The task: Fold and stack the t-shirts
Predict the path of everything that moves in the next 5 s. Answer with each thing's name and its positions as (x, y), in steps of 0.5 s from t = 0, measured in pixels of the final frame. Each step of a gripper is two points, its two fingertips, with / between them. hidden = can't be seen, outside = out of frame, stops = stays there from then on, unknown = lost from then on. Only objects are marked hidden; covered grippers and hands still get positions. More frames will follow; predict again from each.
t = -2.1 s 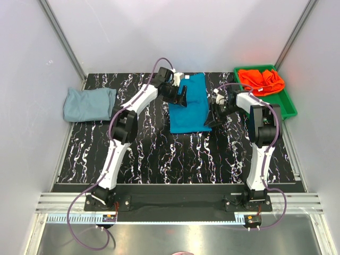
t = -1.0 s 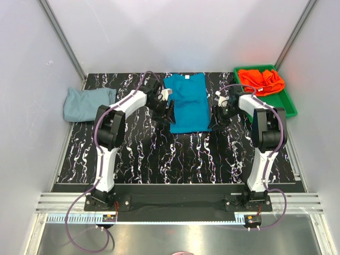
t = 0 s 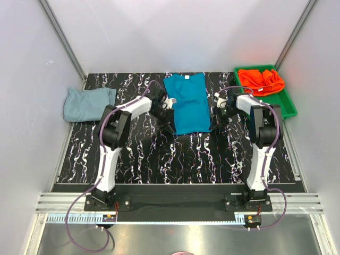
teal t-shirt: (189, 103) (189, 105) (187, 112) (188, 114) (188, 111) (186, 107) stops
robot's left gripper: (174, 133)/(176, 133) (172, 128)/(172, 128) (167, 126)/(167, 126) (168, 111)/(168, 111) (166, 102)/(166, 102) (164, 102)/(165, 102) (156, 91)/(169, 93) (176, 103)/(185, 105) (182, 118)/(190, 120) (181, 120)/(189, 122) (172, 113)/(184, 118)
robot's right gripper: (210, 130)/(210, 130) (211, 128)/(211, 128) (213, 125)/(213, 125) (211, 109)/(211, 109) (206, 96)/(206, 96) (200, 95)/(202, 95) (201, 86)/(207, 86) (197, 93)/(202, 95) (194, 92)/(198, 95) (192, 85)/(196, 88) (196, 93)/(201, 95)

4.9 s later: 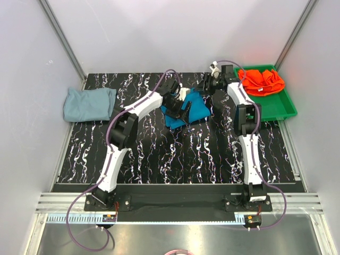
teal t-shirt: (185, 108) (184, 109) (184, 110) (183, 111) (183, 113) (178, 113) (158, 109) (135, 109) (119, 107) (110, 105) (104, 104)
robot's left gripper: (176, 118)/(188, 122) (159, 99)/(173, 102) (150, 108)/(163, 106) (158, 112)/(169, 108) (167, 112)/(173, 109) (167, 112)/(167, 112) (145, 104)/(145, 104) (126, 101)/(127, 101) (105, 101)/(105, 101) (102, 98)/(102, 98) (90, 97)/(91, 97)
robot's right gripper: (194, 90)/(198, 93) (199, 93)/(204, 95) (193, 100)/(199, 102) (192, 107)/(197, 109) (192, 109)/(197, 111) (191, 110)/(196, 111) (196, 106)/(201, 108) (197, 106)/(203, 108) (198, 109)/(204, 111) stops

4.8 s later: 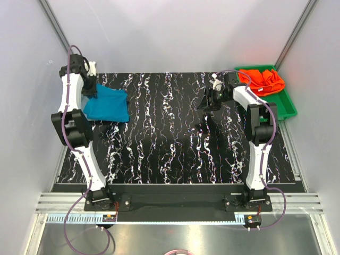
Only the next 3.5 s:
teal t-shirt: (106, 105) (98, 102) (93, 102) (91, 103) stops
robot's left gripper: (95, 98)/(95, 98) (82, 95)/(83, 95) (74, 94)/(74, 94) (74, 98)/(74, 98) (61, 94)/(77, 99) (90, 82)/(106, 89) (138, 86)/(155, 92) (150, 92)/(165, 101)
robot's right gripper: (198, 109)/(204, 111) (198, 110)/(204, 112) (198, 111)/(204, 113) (198, 112)/(204, 114) (198, 112)/(204, 114) (201, 102)/(209, 103) (226, 87)/(242, 88) (247, 85)/(264, 85)

